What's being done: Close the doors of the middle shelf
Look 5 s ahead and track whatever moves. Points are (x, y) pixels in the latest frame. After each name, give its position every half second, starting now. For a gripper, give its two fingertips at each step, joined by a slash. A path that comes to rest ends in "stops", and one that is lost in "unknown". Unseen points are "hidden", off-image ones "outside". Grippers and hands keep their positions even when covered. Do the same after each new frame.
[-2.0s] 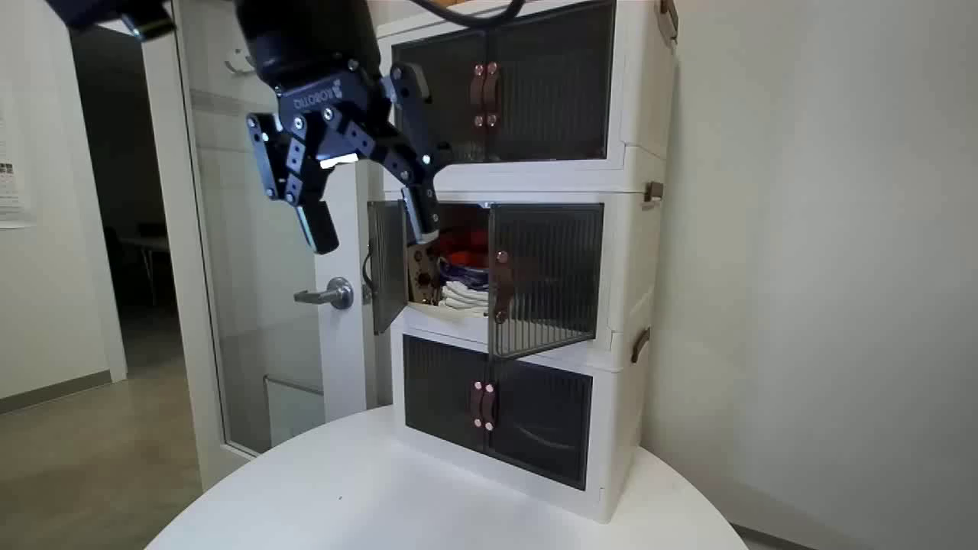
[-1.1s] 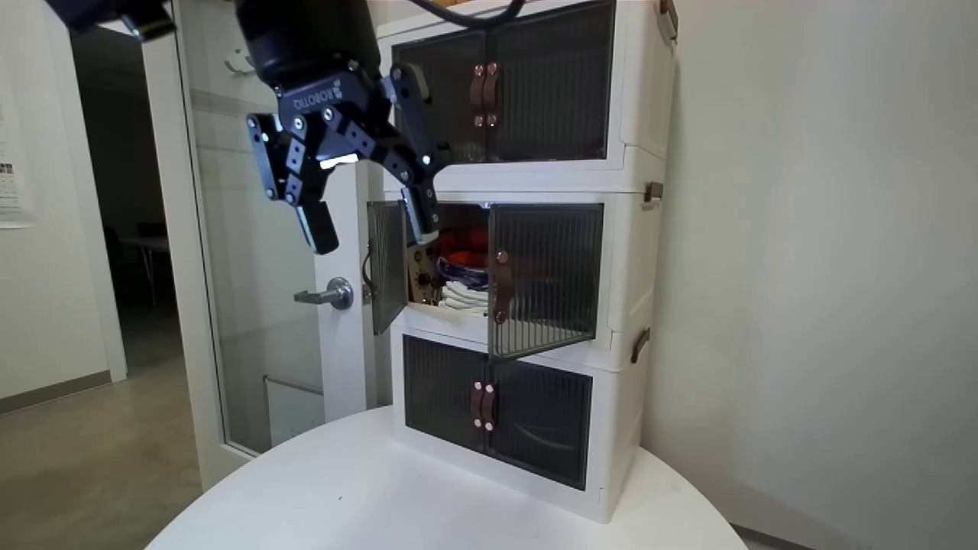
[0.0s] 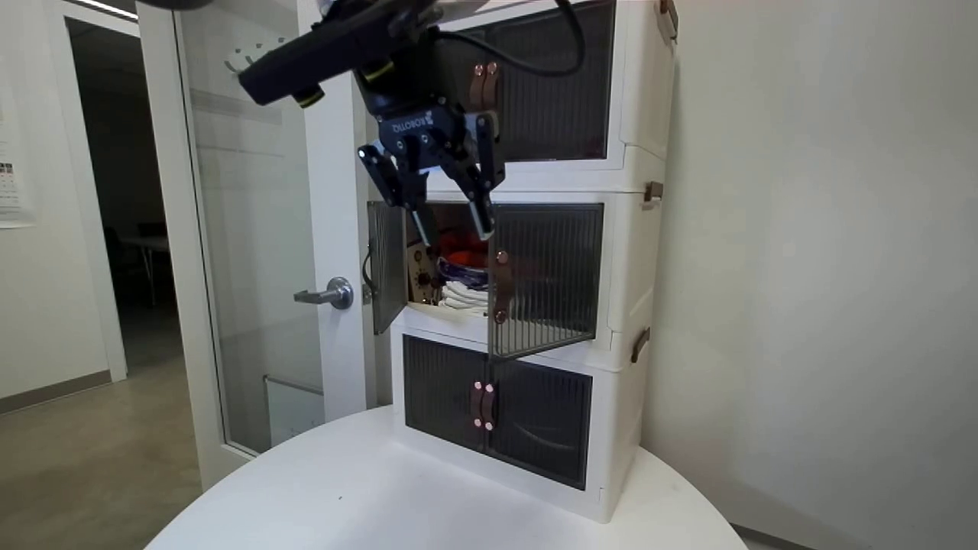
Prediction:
gripper: (486, 237)/(436, 243) (498, 246)/(493, 246) (522, 256)/(522, 256) (513, 248)/(512, 248) (468, 220)/(468, 220) (487, 240)/(486, 240) (516, 251)/(516, 251) (523, 240)/(523, 240) (526, 239)/(525, 239) (526, 253)/(517, 252) (566, 253)/(520, 254)

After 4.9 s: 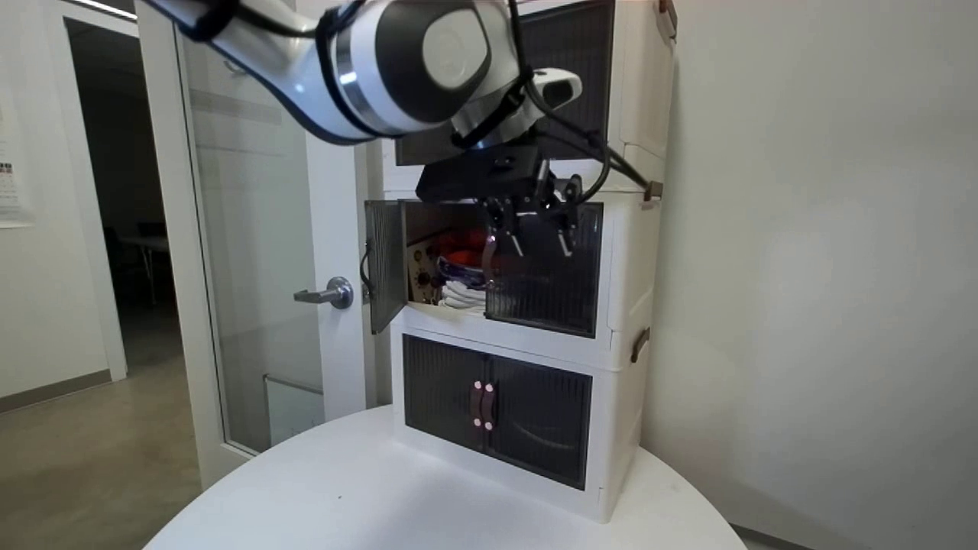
dark ribbed cabinet door with brown handle: (387, 261) (387, 261) (387, 261) (387, 261) (387, 261) (387, 261) (387, 261) (395, 263) (435, 259) stops
gripper: (566, 253)/(526, 254) (511, 255)/(442, 265) (357, 223)/(280, 232) (255, 181)/(211, 186) (234, 192)/(216, 201) (283, 220)/(274, 227) (352, 234)/(348, 235) (388, 242)/(388, 242) (438, 235)/(438, 235) (451, 243)/(451, 243) (452, 242)/(452, 242)

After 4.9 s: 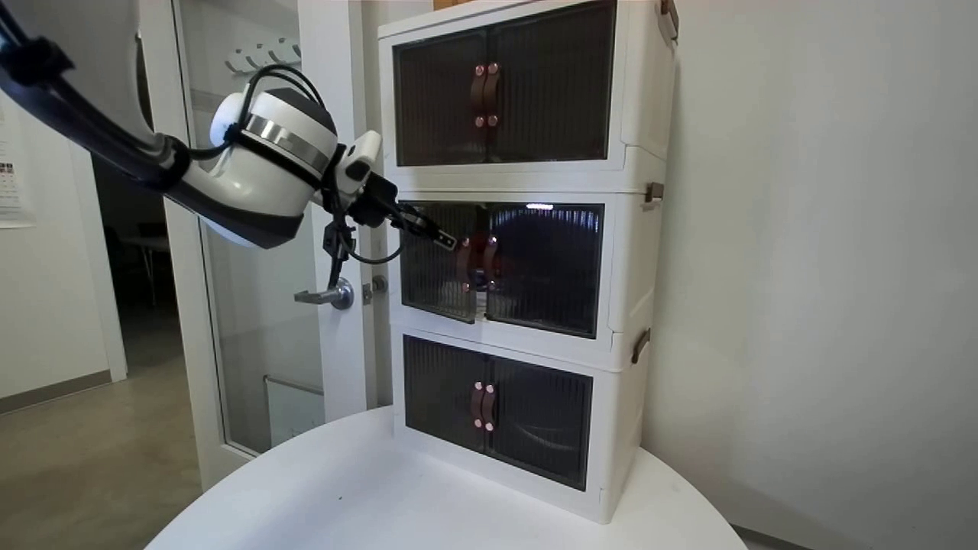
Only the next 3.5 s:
gripper: (452, 242)/(452, 242) (458, 252)/(458, 252) (461, 255)/(460, 255) (470, 263)/(459, 262) (460, 228)/(426, 225) (482, 193)/(436, 196) (503, 180)/(435, 201) (398, 185)/(300, 201)

